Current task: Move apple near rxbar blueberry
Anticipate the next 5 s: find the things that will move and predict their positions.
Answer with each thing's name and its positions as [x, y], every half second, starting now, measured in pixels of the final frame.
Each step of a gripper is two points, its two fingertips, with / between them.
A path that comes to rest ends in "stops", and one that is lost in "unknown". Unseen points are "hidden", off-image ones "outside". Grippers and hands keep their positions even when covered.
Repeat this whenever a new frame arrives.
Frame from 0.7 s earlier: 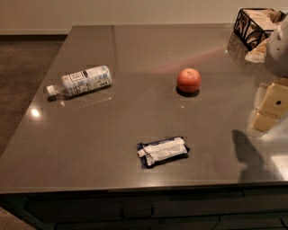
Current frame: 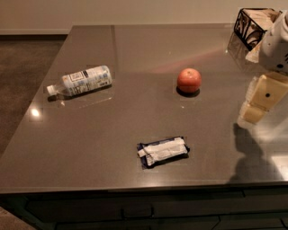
red apple: [189, 80] [189, 80] [189, 80] [189, 80] [189, 80] [189, 80] [189, 81] [188, 82] [186, 83] [183, 88] [175, 99]
robot gripper: [243, 124]/[250, 93] [229, 102]/[252, 75] [216, 87]/[248, 62] [202, 80]/[238, 55] [189, 83]/[221, 58] [180, 87]/[211, 62] [177, 88]/[197, 69] [177, 88]/[186, 75] [177, 91]/[184, 77] [175, 97]/[180, 82] [169, 109]/[173, 92]

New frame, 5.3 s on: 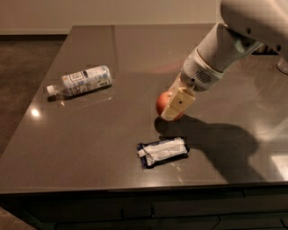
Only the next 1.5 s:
red apple: [170, 106] [164, 113] [162, 116] [162, 116]
robot gripper: [166, 117]/[168, 99] [162, 126]/[163, 107] [161, 130]/[161, 110] [161, 130]/[161, 110]

